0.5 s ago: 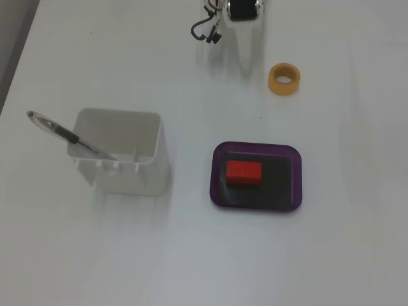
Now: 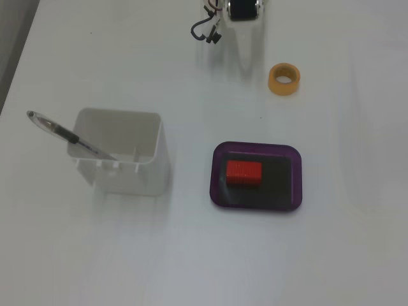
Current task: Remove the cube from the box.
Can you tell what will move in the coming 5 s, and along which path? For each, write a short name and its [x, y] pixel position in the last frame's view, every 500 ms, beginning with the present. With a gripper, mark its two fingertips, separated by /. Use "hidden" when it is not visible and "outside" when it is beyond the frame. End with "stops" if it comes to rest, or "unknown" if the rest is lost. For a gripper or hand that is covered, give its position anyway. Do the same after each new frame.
red block: [244, 173] [244, 173] [244, 173] [244, 173] [244, 173] [244, 173] [250, 163] [265, 138] [279, 113] [271, 102] [265, 108]
gripper: [247, 65]/[247, 65] [247, 65]/[247, 65] [248, 61]/[248, 61] [250, 59]/[250, 59] [255, 58]/[256, 61] [260, 113]/[262, 124] [255, 162]/[256, 176] [236, 163]/[236, 167] [269, 132]/[270, 136] [257, 96]/[258, 100] [254, 109]/[255, 113]

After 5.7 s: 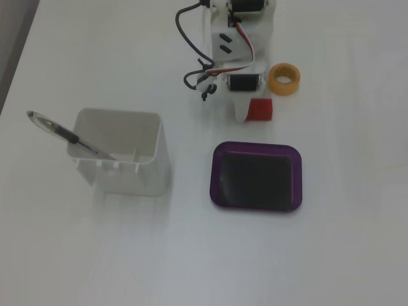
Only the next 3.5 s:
red block: [256, 110] [257, 115] [258, 121] stops
gripper: [244, 111]/[244, 115] [243, 89]/[243, 101] [244, 35]/[244, 36] [241, 61]/[241, 62] [241, 73]/[241, 75] stops

